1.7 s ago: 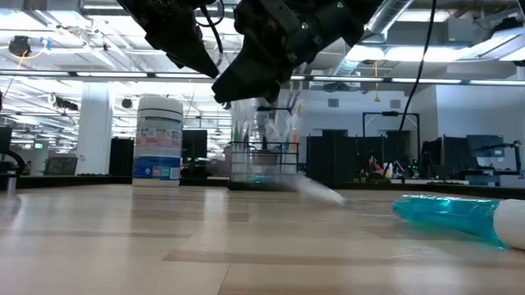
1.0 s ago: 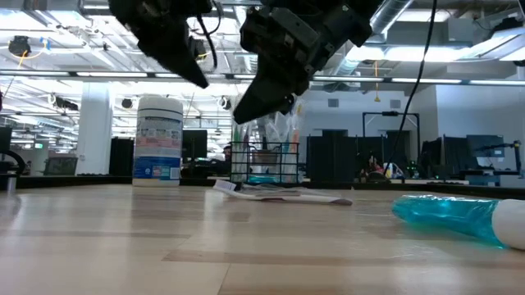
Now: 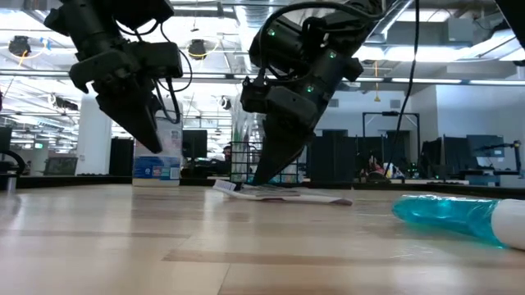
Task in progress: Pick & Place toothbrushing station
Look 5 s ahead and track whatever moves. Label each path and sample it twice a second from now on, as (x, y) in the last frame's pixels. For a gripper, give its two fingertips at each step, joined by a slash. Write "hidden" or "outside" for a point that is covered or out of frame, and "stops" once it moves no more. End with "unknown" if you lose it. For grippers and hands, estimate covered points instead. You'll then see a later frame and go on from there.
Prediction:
purple toothbrush in clear wrapper: (283, 194) (283, 194) (282, 194) (281, 192) (277, 171) (289, 118) (299, 78) (290, 84) (286, 97) (288, 104) (289, 112)
clear plastic wrapper scrap: (165, 164) (159, 174) (153, 184) (148, 193) stops
robot's left gripper: (159, 151)/(158, 151) (162, 151)/(158, 149) (166, 148)/(162, 146) (169, 147)/(165, 144) (171, 145)/(168, 143) (174, 144)/(171, 141) (192, 133)/(191, 131) (212, 114)/(212, 111) (214, 112)/(214, 108) (216, 110)/(216, 107) (220, 105)/(220, 102)
robot's right gripper: (256, 182)/(257, 184) (258, 193)/(259, 194) (259, 196)/(260, 196) (264, 206)/(264, 206) (252, 176)/(252, 176) (261, 107)/(261, 107) (281, 67)/(281, 67) (283, 70)/(283, 70) (282, 79)/(282, 79) (286, 94)/(286, 94) (287, 97)/(287, 98)

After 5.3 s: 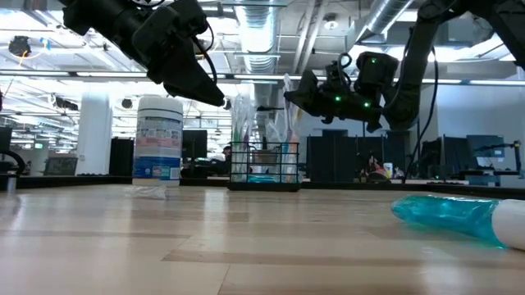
purple toothbrush in clear wrapper: (290, 116) (289, 116) (287, 122) (285, 128) (284, 133) (281, 137) (281, 139) (277, 139) (272, 138) (273, 136) (279, 143)
robot's right gripper: (286, 95)/(286, 96) (284, 95)/(284, 95) (281, 100)/(283, 101) (280, 107)/(281, 108) (279, 114)/(280, 115) (276, 120)/(278, 121) (275, 124)/(278, 126) (273, 119)/(278, 123) (257, 126)/(264, 129) (257, 126)/(258, 127) (275, 107)/(275, 107)

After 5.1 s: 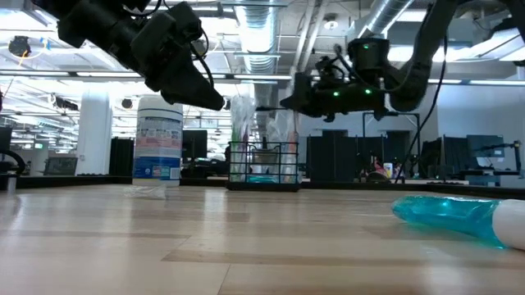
purple toothbrush in clear wrapper: (281, 145) (281, 145) (281, 145) (281, 145) (281, 145) (281, 145) (281, 145) (284, 140) (288, 133) (293, 127) (294, 131)
robot's left gripper: (221, 108)/(221, 104) (225, 101)/(226, 96) stops
robot's right gripper: (281, 104)/(281, 104) (291, 100)/(291, 100) (282, 100)/(282, 100) (281, 109)/(281, 109) (280, 113)/(280, 113) (277, 113)/(280, 115) (275, 111)/(281, 115) (277, 107)/(281, 111) (279, 106)/(280, 107) (288, 102)/(288, 102) (291, 104)/(291, 104)

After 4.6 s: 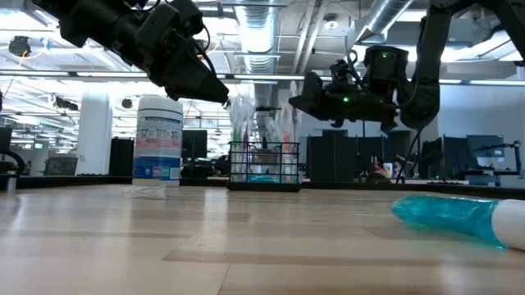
purple toothbrush in clear wrapper: (294, 125) (294, 132) (294, 136) (294, 138) (293, 139) stops
robot's right gripper: (290, 102)/(290, 102) (293, 103)/(293, 103) (291, 113)/(291, 113) (287, 116)/(291, 119) (285, 112)/(292, 117) (287, 96)/(296, 103) (343, 47)/(346, 54) (385, 73)/(386, 77) (399, 96)/(398, 98) (427, 96)/(427, 96) (436, 89)/(436, 89)

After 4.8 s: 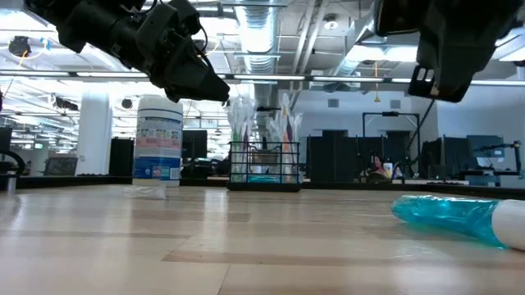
blue mouthwash bottle with white cap: (468, 219) (468, 219) (468, 219) (468, 219) (468, 219) (468, 219) (468, 219) (467, 219) (465, 219) (446, 204) (389, 132)
robot's left gripper: (227, 97)/(228, 92) (227, 94)/(227, 88) (228, 91)/(226, 87) (211, 89)/(200, 82) (212, 87)/(201, 80) (213, 86)/(201, 79) (212, 86)/(201, 79) (212, 87)/(201, 79) (212, 87)/(201, 80) (212, 87)/(201, 80) (216, 80)/(205, 72)
robot's right gripper: (443, 92)/(443, 92) (474, 103)/(474, 103) outside outside outside outside (514, 189)/outside (514, 191)/outside outside (512, 258)/outside (430, 148)/(440, 149)

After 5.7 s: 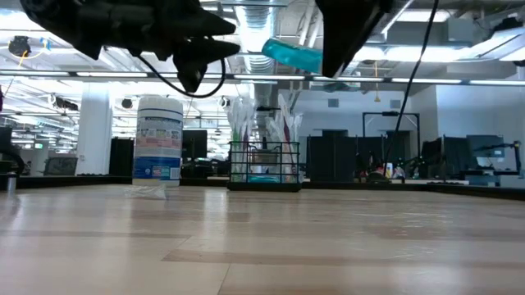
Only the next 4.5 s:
blue mouthwash bottle with white cap: (302, 59) (290, 52) (277, 56) (268, 54) (258, 52) (261, 64) (264, 69) stops
robot's left gripper: (238, 48)/(234, 31) (241, 61)/(240, 40) (243, 64)/(240, 28) (242, 62)/(240, 25) (243, 62)/(242, 31) (262, 75)/(265, 53) (262, 64)/(263, 42) (259, 71)/(260, 49) (259, 68)/(260, 58) (257, 72)/(257, 63)
robot's right gripper: (329, 78)/(333, 77) (316, 75)/(318, 72) (303, 77)/(305, 74) (293, 77)/(296, 74) (284, 75)/(286, 73) (282, 81)/(285, 78) (289, 90)/(291, 87) (292, 90)/(294, 87) (293, 90)/(295, 87) (295, 77)/(298, 71)

